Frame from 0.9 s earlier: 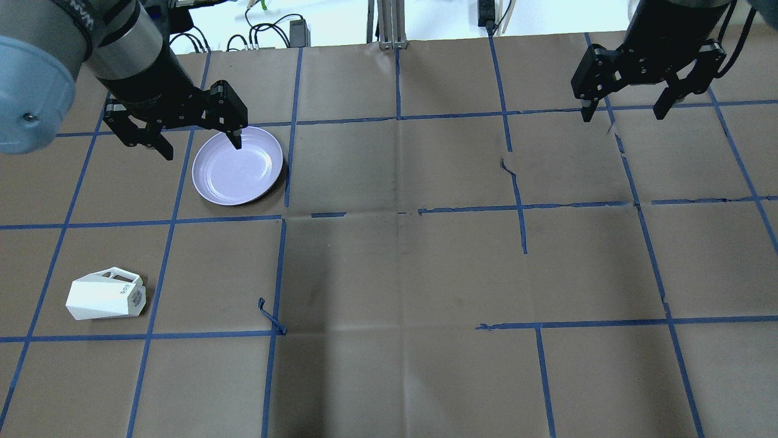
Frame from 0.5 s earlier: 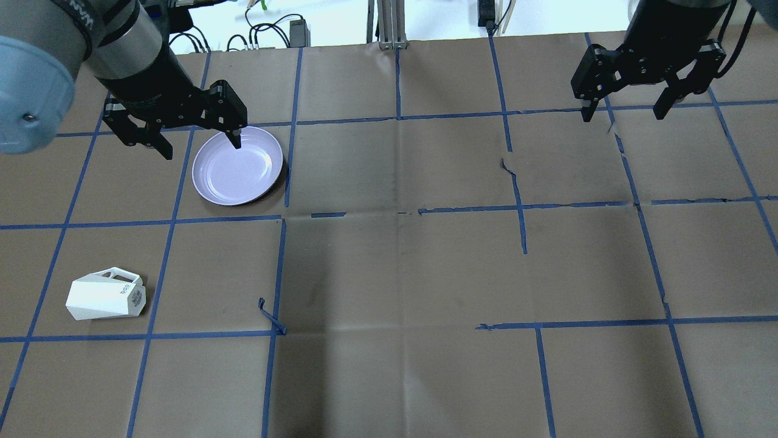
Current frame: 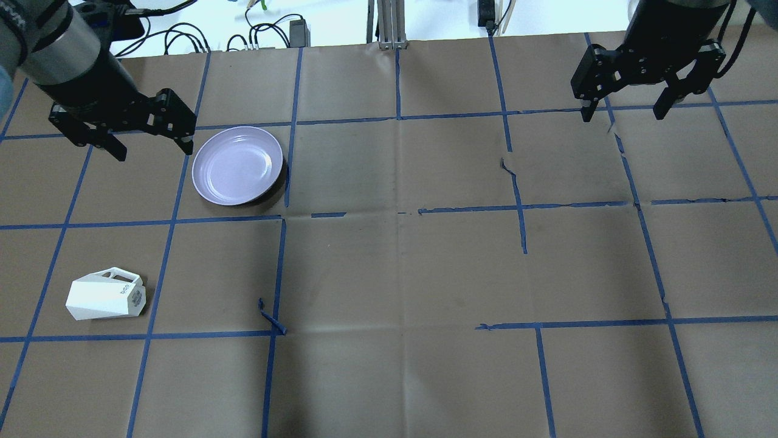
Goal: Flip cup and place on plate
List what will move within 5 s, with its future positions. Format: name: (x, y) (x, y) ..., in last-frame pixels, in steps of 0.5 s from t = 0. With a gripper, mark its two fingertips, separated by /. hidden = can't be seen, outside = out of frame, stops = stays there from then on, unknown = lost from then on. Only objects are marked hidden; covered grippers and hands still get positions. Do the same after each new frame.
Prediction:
white faceted cup: (106, 294) (106, 294) (106, 294) (106, 294) (106, 294) (109, 291) (112, 289) (104, 278) (104, 249) (139, 207) (175, 166)
robot's left gripper: (129, 156)/(191, 150) (39, 173)/(96, 173) (1, 233)/(37, 231) (18, 261)/(37, 260) (54, 284)/(58, 282) (79, 291)/(75, 289) (98, 281)/(93, 281) (88, 266)/(88, 266) (75, 234)/(76, 235) (114, 173)/(115, 173) (180, 138)/(181, 139)

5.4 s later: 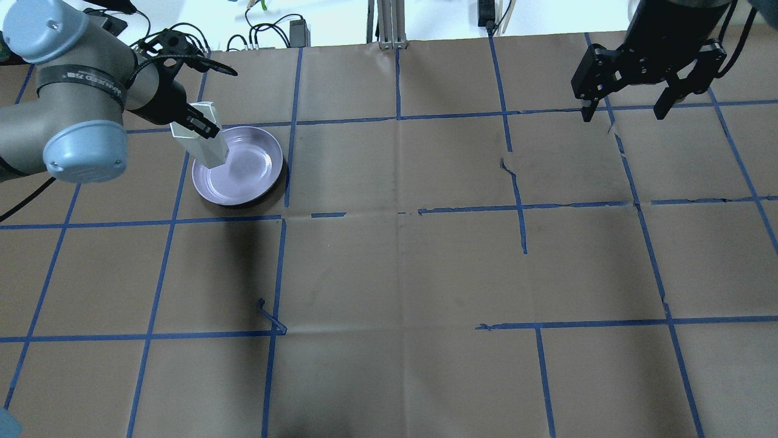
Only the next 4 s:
white faceted cup: (201, 135) (212, 146) (224, 156) (229, 163) stops
robot's left gripper: (215, 131)/(216, 132) (233, 145)/(234, 146) (238, 153)/(239, 154) (240, 156)/(242, 158) (232, 148)/(245, 156) (203, 130)/(241, 145) (181, 122)/(232, 131) (182, 132)/(243, 132) (175, 136)/(239, 131)

